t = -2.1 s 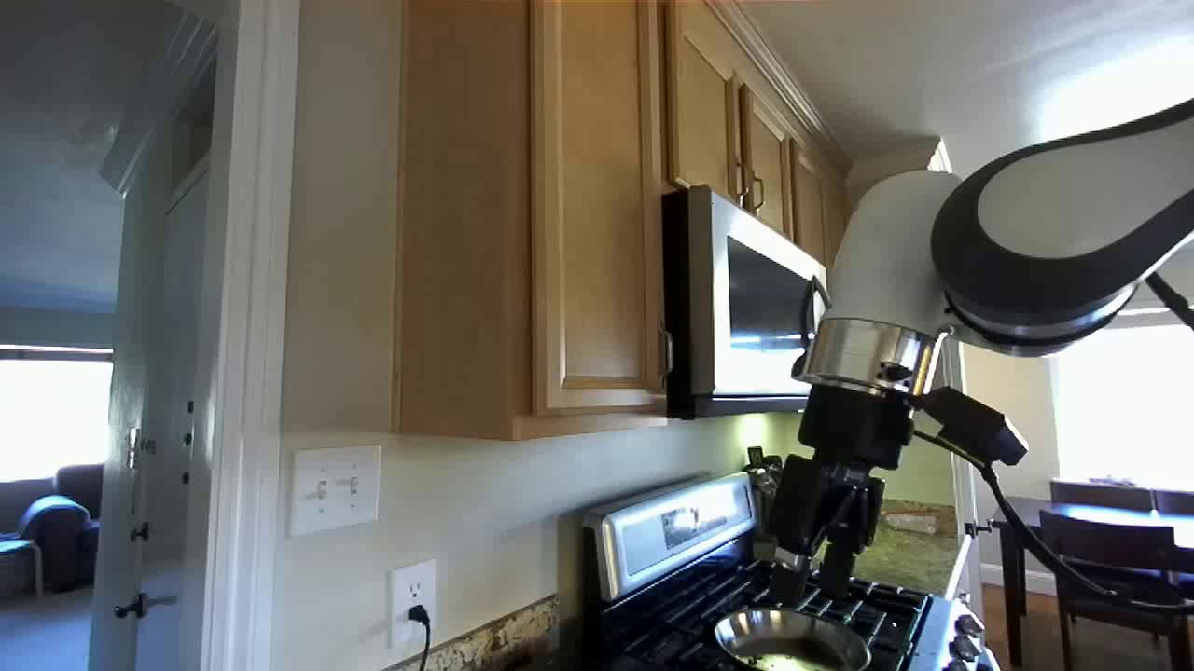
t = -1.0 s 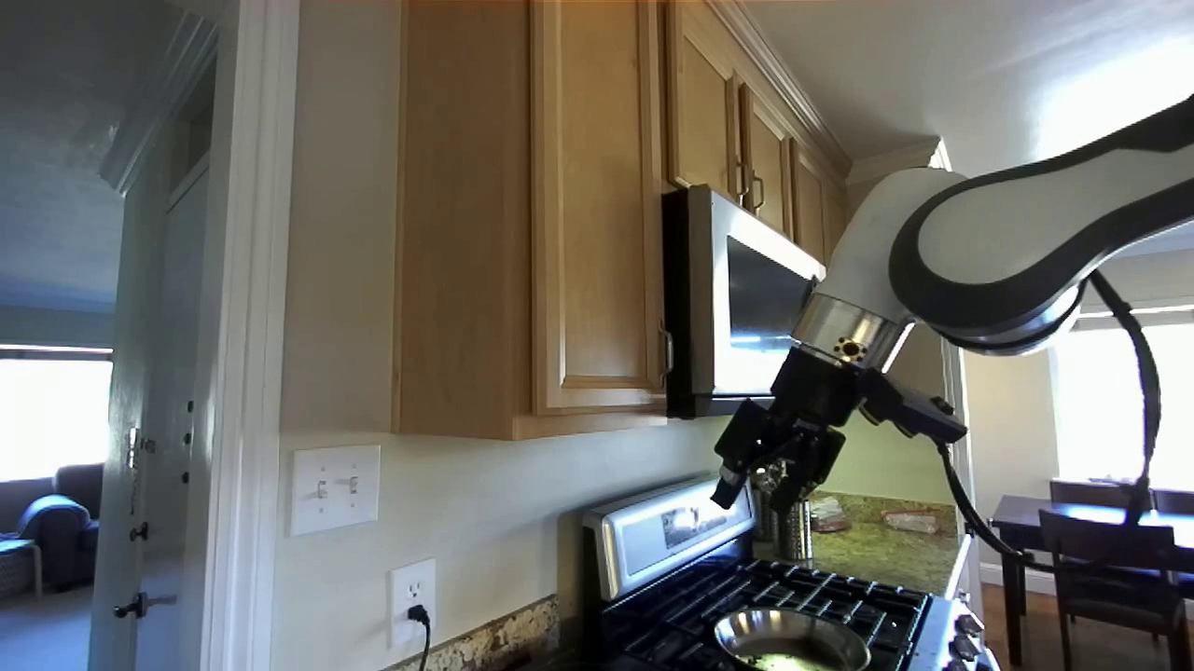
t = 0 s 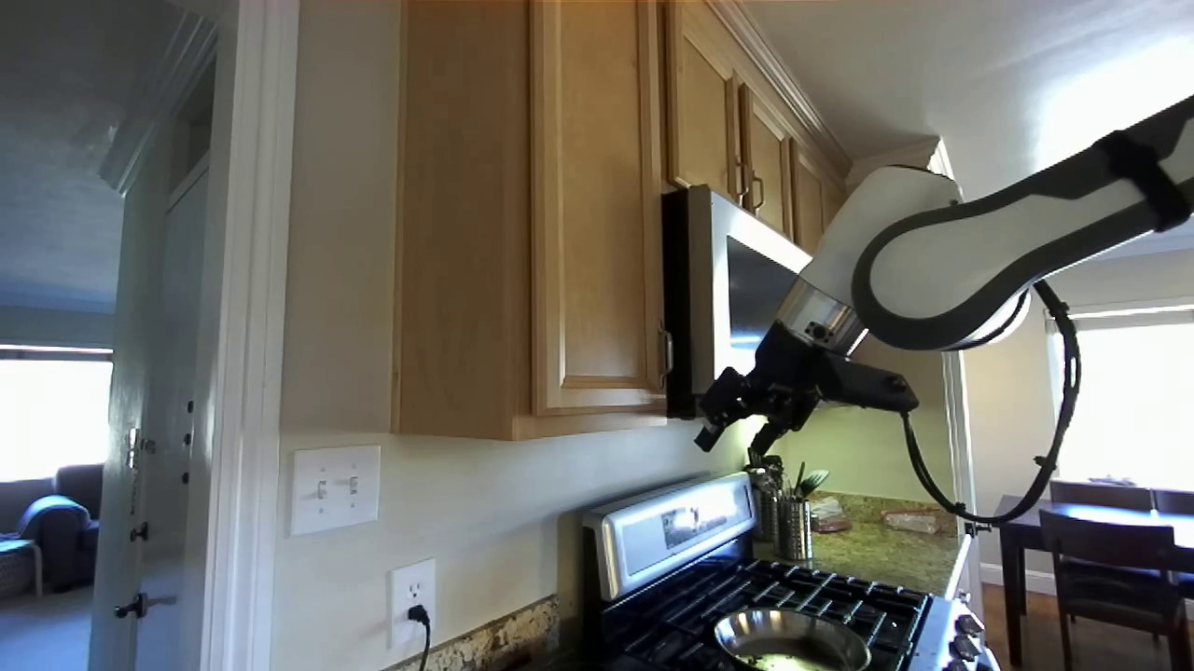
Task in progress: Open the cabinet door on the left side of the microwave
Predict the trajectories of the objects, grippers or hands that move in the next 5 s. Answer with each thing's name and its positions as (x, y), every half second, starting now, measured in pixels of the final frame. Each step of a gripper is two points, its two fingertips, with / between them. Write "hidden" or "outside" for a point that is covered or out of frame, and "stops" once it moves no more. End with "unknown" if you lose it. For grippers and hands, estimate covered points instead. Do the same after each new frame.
gripper: (754, 449)/(704, 446) (742, 382)/(697, 380) (718, 367)/(675, 364) (722, 360)/(679, 357) (727, 339)/(686, 337) (708, 337)/(668, 335) (699, 333)/(659, 330) (680, 343)/(658, 341) (669, 342)/(662, 342) stops

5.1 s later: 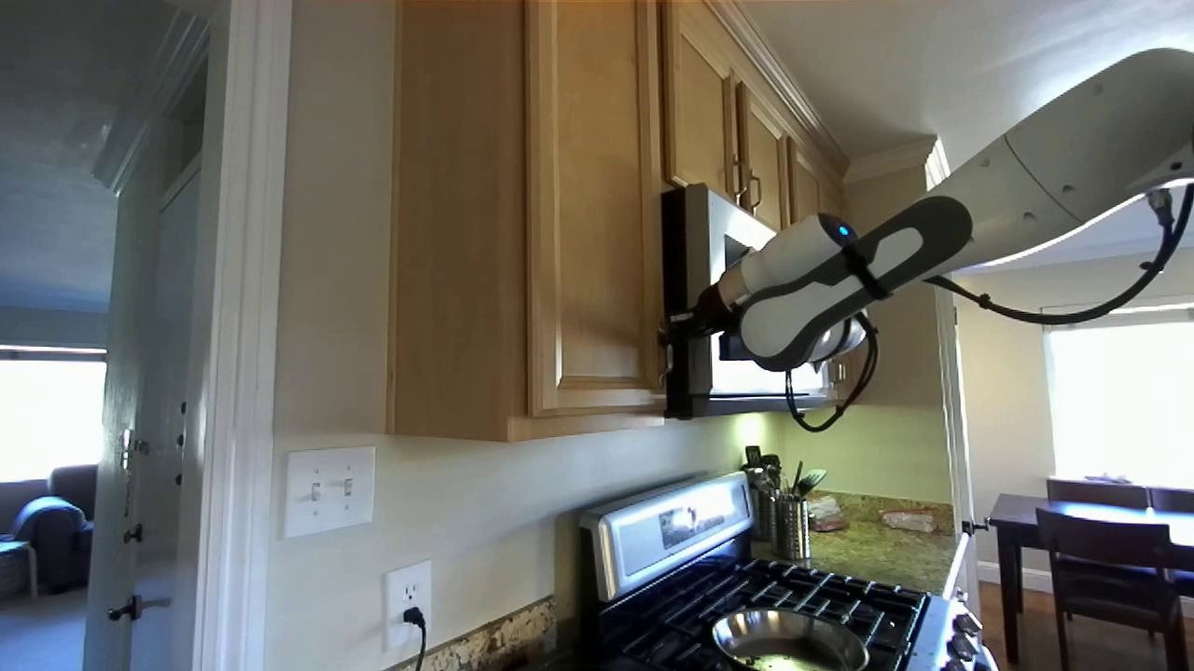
wooden cabinet door: (595, 205) (614, 206) (633, 206) (647, 207) stops
gripper: (668, 342)/(662, 342) (690, 339)/(684, 339) (732, 331)/(727, 330) (749, 326)/(737, 325) (758, 347)/(744, 347) (764, 355)/(748, 355) (765, 366)/(749, 369) (768, 358)/(757, 363) (771, 330)/(756, 331) (771, 324)/(758, 325) (816, 301)/(811, 298)

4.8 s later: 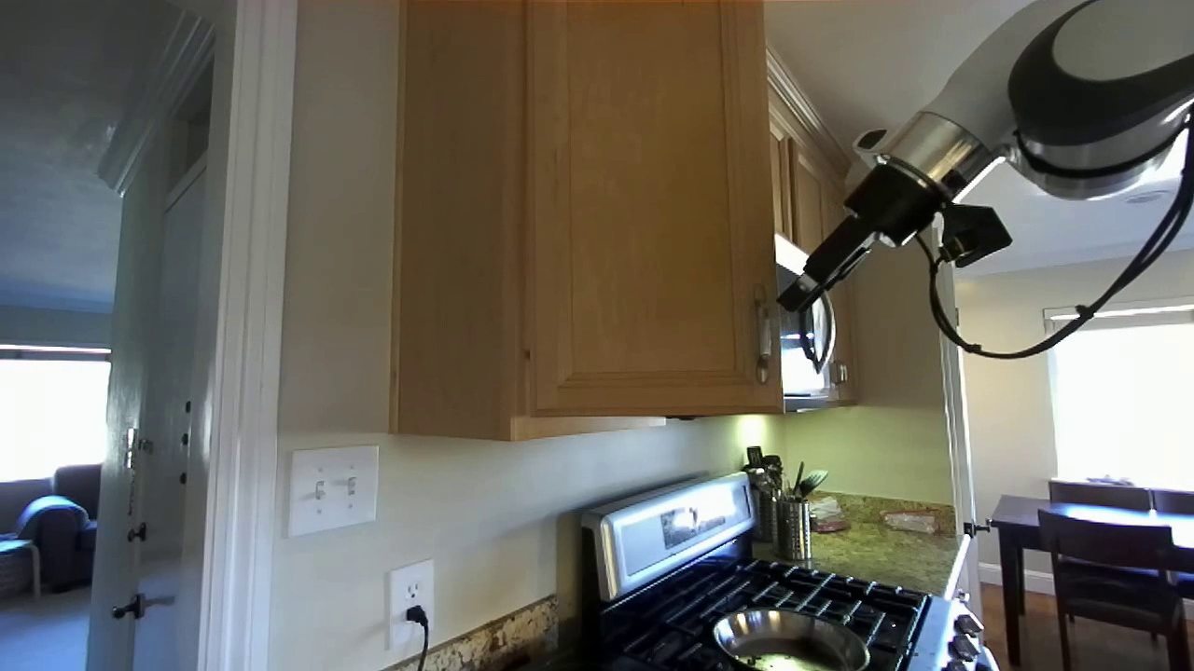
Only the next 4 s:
gripper: (794, 308)/(785, 307) (847, 284)/(842, 278) (911, 256)/(899, 250) (869, 282)/(854, 279) (782, 324)/(762, 328) (781, 323)/(763, 327) (801, 287)/(790, 288) (812, 277)/(801, 276) (758, 310)/(748, 308)

